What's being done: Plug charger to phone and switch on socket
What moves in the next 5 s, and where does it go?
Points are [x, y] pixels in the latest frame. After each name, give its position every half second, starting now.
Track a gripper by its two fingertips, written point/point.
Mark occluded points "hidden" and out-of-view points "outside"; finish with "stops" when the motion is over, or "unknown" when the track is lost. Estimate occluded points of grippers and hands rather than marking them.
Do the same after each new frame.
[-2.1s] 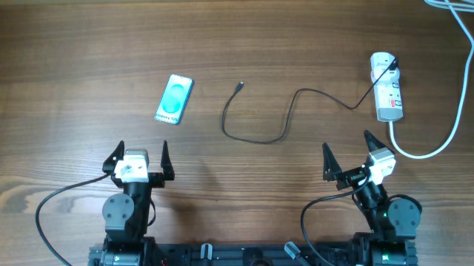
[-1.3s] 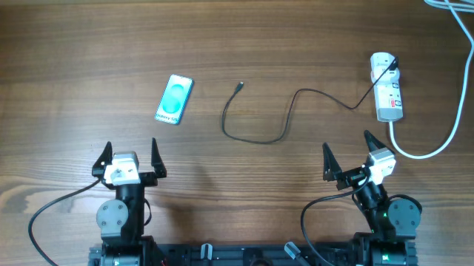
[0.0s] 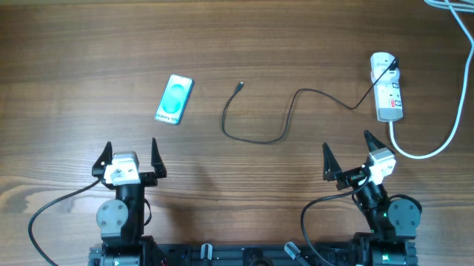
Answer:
robot's left gripper: [111, 143]/[153, 139] [111, 143]/[153, 139] [111, 143]/[153, 139] [109, 141]/[152, 138] [118, 133]/[158, 131] [125, 69]/[162, 56] [157, 79]/[159, 79] [140, 77]/[175, 70] [148, 97]/[180, 91] [149, 96]/[180, 90] [154, 106]/[185, 100]

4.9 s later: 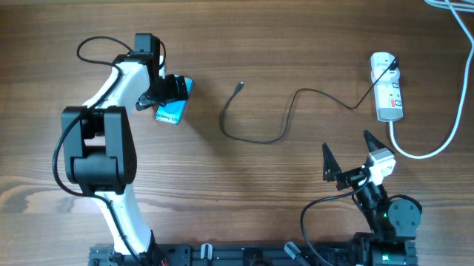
blue-screen Galaxy phone: [174, 99] [177, 100] [184, 98] [184, 98] [186, 96] [184, 115] [183, 120] stops
robot's left gripper: [153, 104]/[184, 97] [164, 123]/[195, 118] [172, 105]/[203, 101] [172, 107]/[199, 103] [176, 100]/[198, 96] [169, 122]/[201, 118] [169, 128]/[201, 121] [170, 123]/[201, 117] stops

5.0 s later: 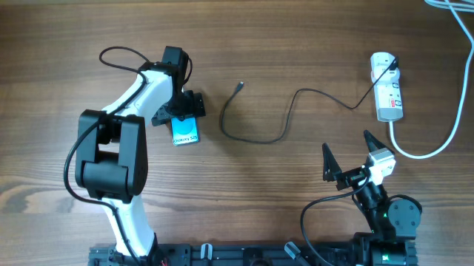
blue-screen Galaxy phone: [183, 120] [183, 120] [184, 121] [187, 124] [193, 120] [213, 111] [218, 112] [221, 112] [221, 113] [218, 115] [206, 71]
robot's left gripper: [167, 122]/[199, 116] [167, 122]/[199, 117] [168, 122]/[199, 118] [174, 120]/[195, 116] [181, 117]/[203, 111] [205, 112]/[224, 104] [211, 113]/[229, 104] [213, 114]/[231, 106] [213, 114]/[231, 106] [210, 115]/[236, 102] [199, 63]/[206, 61]
robot's right gripper: [325, 144]/[363, 132] [325, 144]/[363, 132] [325, 144]/[363, 132] [325, 144]/[363, 132] [313, 154]/[348, 132] [311, 81]/[327, 78] [233, 121]/[256, 120] [219, 124]/[235, 122] [220, 124]/[227, 124] [222, 124]/[223, 124] [211, 83]/[211, 83]

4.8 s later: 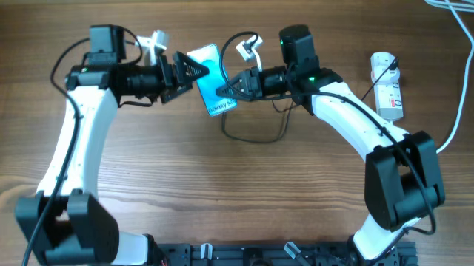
blue-screen Galaxy phone: [212, 80] [198, 58] [194, 52] [193, 52] [193, 52] [194, 95] [199, 123] [199, 124] [182, 115] [165, 107] [164, 106]
black charger cable: [292, 111] [292, 111] [292, 111] [292, 111] [292, 111] [292, 111] [292, 111] [292, 111] [292, 111] [292, 111] [312, 121]
robot's left gripper: [194, 86]/[209, 72] [201, 48]/[203, 54] [200, 42]/[202, 44] [201, 44]/[202, 45] [202, 47]/[202, 47] [185, 97]/[185, 97] [196, 118]/[199, 117] [197, 119]/[200, 119] [200, 120]/[200, 119] [168, 102]/[168, 102] [169, 104]/[169, 103]
robot's right gripper: [217, 93]/[217, 93] [207, 75]/[207, 75] [197, 70]/[197, 70] [197, 71]/[197, 71] [197, 71]/[196, 70] [231, 82]/[247, 91] [265, 90]/[296, 96] [265, 89]/[296, 95] [268, 88]/[288, 94] [223, 112]/[233, 111] [256, 144]/[262, 143]

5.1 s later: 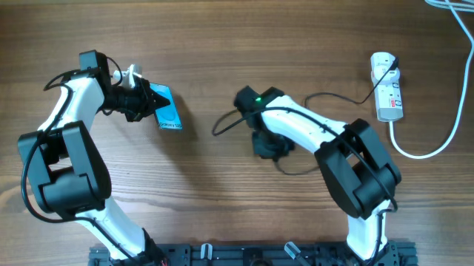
blue-screen Galaxy phone: [164, 106] [164, 107] [164, 108] [165, 99] [171, 72] [190, 73] [190, 72] [197, 73] [203, 73] stops
black charger cable: [317, 124] [324, 126] [325, 126] [324, 128] [309, 135] [289, 136] [288, 135] [287, 133] stops
robot's left gripper: [169, 104]/[169, 103] [168, 105]/[169, 104] [167, 105]/[168, 104] [171, 100]/[171, 100] [177, 62]/[177, 62] [196, 66]/[196, 66] [196, 66]/[196, 66] [203, 66]/[203, 65] [209, 67]/[209, 67] stops
robot's right gripper: [275, 157]/[281, 156] [277, 142]/[295, 141] [283, 133]/[288, 134] [279, 133]/[280, 133] [233, 142]/[233, 142] [208, 141]/[208, 141] [207, 141]/[208, 141] [207, 130]/[207, 130] [211, 125]/[212, 125] stops

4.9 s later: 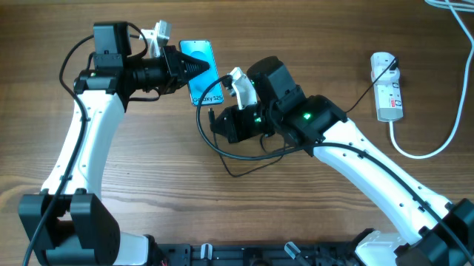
blue-screen Galaxy phone: [201, 72] [204, 74] [204, 73] [204, 72] [202, 72] [202, 73] [206, 76] [210, 77] [211, 75] [207, 71] [206, 71]
robot's left gripper: [207, 66]/[207, 66] [210, 68]/[210, 67] [210, 67]/[210, 67] [209, 66]/[209, 66] [207, 66]/[208, 66] [206, 66]/[206, 66] [212, 71]/[212, 71] [218, 71]/[219, 71] [218, 70]/[218, 70] [214, 66]/[214, 66] [213, 66]/[214, 66]
robot's right gripper: [213, 127]/[213, 127] [213, 125]/[213, 125] [213, 125]/[213, 125] [213, 122]/[213, 122] [212, 120]/[212, 120] [210, 119]/[210, 119] [207, 113]/[231, 107] [204, 134]/[216, 130] [211, 131]/[211, 131] [205, 126]/[206, 126] [204, 125]/[205, 124]

